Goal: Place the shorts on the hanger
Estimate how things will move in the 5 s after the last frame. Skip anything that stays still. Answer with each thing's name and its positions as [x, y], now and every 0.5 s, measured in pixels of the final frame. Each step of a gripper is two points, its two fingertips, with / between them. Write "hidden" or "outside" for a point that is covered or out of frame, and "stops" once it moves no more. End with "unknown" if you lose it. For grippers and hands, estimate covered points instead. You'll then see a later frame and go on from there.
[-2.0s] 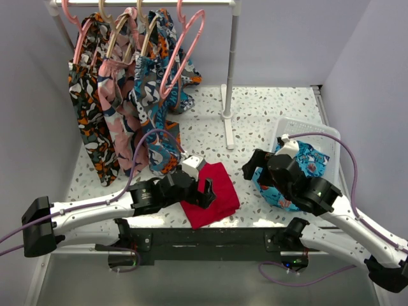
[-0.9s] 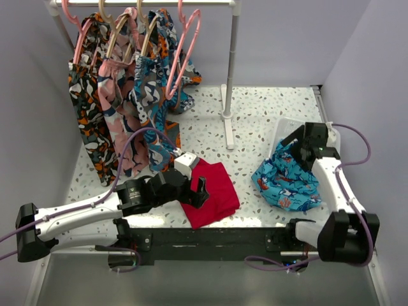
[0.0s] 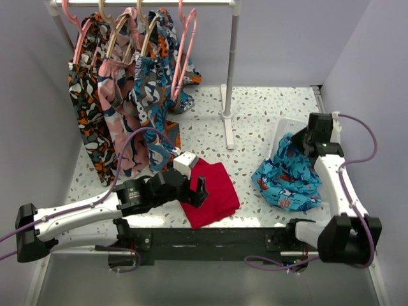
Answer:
turquoise shark-print shorts: [289, 175] [291, 153] [256, 122] [218, 154] [210, 163] [210, 163] [209, 162] [208, 164] [206, 165] stops
robot's left gripper: [188, 184]/[207, 194] [187, 169]/[208, 179] [176, 153]/[198, 162] [164, 162]/[185, 169] [190, 191]/[207, 200] [195, 183]/[212, 188] [204, 176]/[219, 181] [193, 180]/[193, 180] [167, 191]/[167, 191] stops
robot's right gripper: [293, 139]/[294, 139] [305, 88]/[306, 88] [260, 68]/[260, 68] [225, 147]/[225, 147] [206, 162]/[206, 162] [202, 155]/[202, 155] [204, 155]/[204, 155] [202, 156]/[211, 159] [229, 157]/[246, 159] [238, 173]/[252, 174] [230, 185]/[243, 184]

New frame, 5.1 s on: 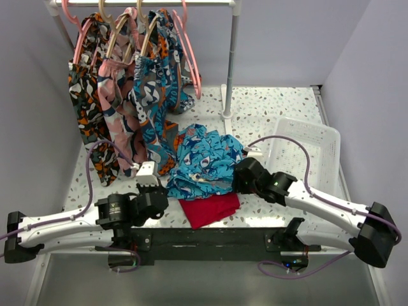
turquoise shark-print shorts: [205, 165] [203, 156] [207, 132] [200, 141] [207, 156] [206, 167] [205, 172] stops
robot's left gripper: [167, 190]/[167, 190] [161, 155]/[161, 155] [156, 131]/[156, 131] [146, 105]/[146, 105] [183, 160]/[183, 160] [182, 180]/[191, 184] [175, 127]/[190, 132] [183, 68]/[203, 71] [181, 68]/[198, 71] [184, 68]/[185, 68] [176, 62]/[176, 63]
robot's right gripper: [233, 185]/[242, 184] [239, 136]/[239, 136] [259, 90]/[260, 90] [259, 74]/[260, 74] [256, 126]/[257, 126] [251, 153]/[252, 153] [250, 153]/[251, 153] [247, 155]/[248, 155] [246, 155]/[246, 155] stops

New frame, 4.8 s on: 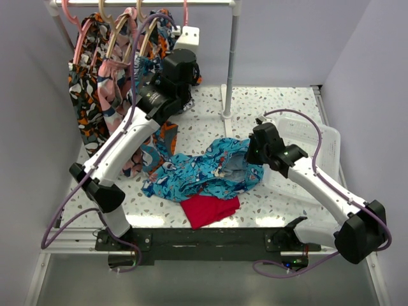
turquoise shark-print shorts: [205, 172] [205, 172] [205, 172] [205, 172] [206, 172] [206, 171] [206, 171] [204, 170] [205, 165] [205, 163] [205, 161]
pink plastic hanger: [185, 50] [179, 52] [176, 75] [182, 132] [187, 164] [190, 169] [196, 167] [202, 160] [206, 153] [206, 150] [205, 149]
robot's left gripper: [181, 65]/[181, 65] [172, 75]/[173, 75] [164, 97]/[165, 97] [161, 163]/[161, 163] [162, 182]/[162, 182] [164, 184]/[164, 185] [175, 179]/[175, 180] [186, 175]/[186, 175] [190, 169]/[191, 169] stops
robot's right gripper: [246, 157]/[246, 157] [245, 158]/[246, 158] [246, 158]/[246, 158] [251, 155]/[251, 155] [251, 151]/[251, 151] [251, 147]/[251, 147] [242, 141]/[242, 141] [230, 138]/[231, 138] [227, 157]/[238, 156] [207, 175]/[216, 175] [205, 177]/[213, 178]

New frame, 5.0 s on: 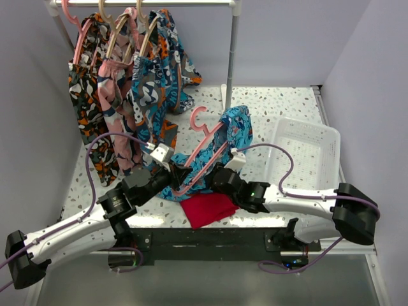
turquoise shark-print shorts: [205, 161] [205, 161] [205, 161] [205, 161] [205, 158] [205, 151] [205, 149] [205, 158] [204, 168] [207, 168] [208, 168]
pink plastic hanger: [205, 149] [205, 149] [205, 149] [205, 149] [204, 145] [205, 136] [210, 134] [213, 147] [219, 162] [223, 163] [223, 164]
robot's left gripper: [191, 167]/[191, 167] [191, 167]/[191, 167] [191, 167]/[191, 167] [191, 167]/[191, 167] [191, 166]/[191, 166] [194, 156]/[194, 156] [200, 153]/[200, 153] [203, 168]/[203, 169] [206, 183]/[209, 185] [215, 176]/[223, 180] [222, 163]/[230, 167]
robot's right gripper: [205, 177]/[212, 179] [208, 179]/[215, 181] [209, 180]/[216, 182] [209, 180]/[215, 181] [207, 178]/[208, 178] [202, 183]/[202, 183] [201, 184]/[201, 184] [203, 183]/[203, 183] [217, 202]/[217, 202] [218, 201]/[218, 201] [220, 202]/[220, 202]

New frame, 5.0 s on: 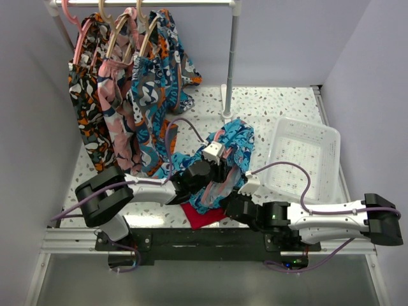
turquoise shark-print shorts: [208, 168] [212, 168] [209, 155] [209, 154] [204, 173] [203, 178] [202, 173] [200, 164] [198, 171] [198, 175] [198, 175]
pink plastic hanger: [223, 164] [228, 164] [223, 133] [216, 129] [209, 154] [208, 161] [208, 156] [208, 141] [212, 145] [214, 150] [215, 147]
robot's left gripper: [223, 162]/[231, 166] [229, 160]/[229, 160] [223, 132]/[223, 132] [215, 121]/[216, 121] [205, 158]/[206, 158] [204, 159]/[204, 159] [203, 160]/[203, 160] [204, 141]/[204, 141] [206, 144]/[206, 144] [208, 148]/[208, 148] [211, 145]/[211, 145]
robot's right gripper: [220, 202]/[221, 202] [222, 199]/[222, 199] [219, 158]/[220, 158] [218, 148]/[219, 148] [199, 189]/[215, 180] [222, 163]/[237, 159] [227, 151]/[228, 151] [248, 105]/[248, 105] [237, 130]/[238, 130] [220, 125]/[230, 122] [209, 132]/[220, 127]

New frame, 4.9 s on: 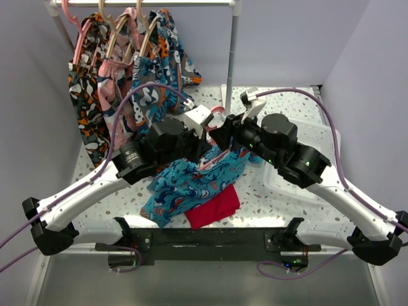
turquoise shark-print shorts: [198, 175] [198, 175] [198, 175] [197, 172] [197, 172] [196, 173] [196, 174] [196, 169] [194, 158] [181, 137] [175, 136]
pink plastic hanger: [215, 147] [215, 145] [215, 145] [215, 141] [215, 140] [213, 142] [211, 143] [207, 140] [196, 128] [166, 113] [169, 100]
robot's left gripper: [211, 145]/[211, 146] [213, 144]/[213, 145] [213, 144]/[213, 144] [210, 138]/[219, 145] [195, 137]/[209, 152] [174, 149]/[189, 167] [177, 160]/[188, 173] [183, 165]/[184, 167] [174, 157]/[175, 158] [150, 150]/[152, 152] [147, 141]/[149, 142]
robot's right gripper: [210, 132]/[220, 127] [208, 130]/[216, 125] [208, 130]/[216, 126] [211, 126]/[214, 125] [211, 125]/[215, 123] [210, 126]/[213, 124] [207, 128]/[211, 126] [204, 126]/[211, 122] [208, 116]/[227, 110] [223, 109]/[248, 106] [221, 125]/[243, 125]

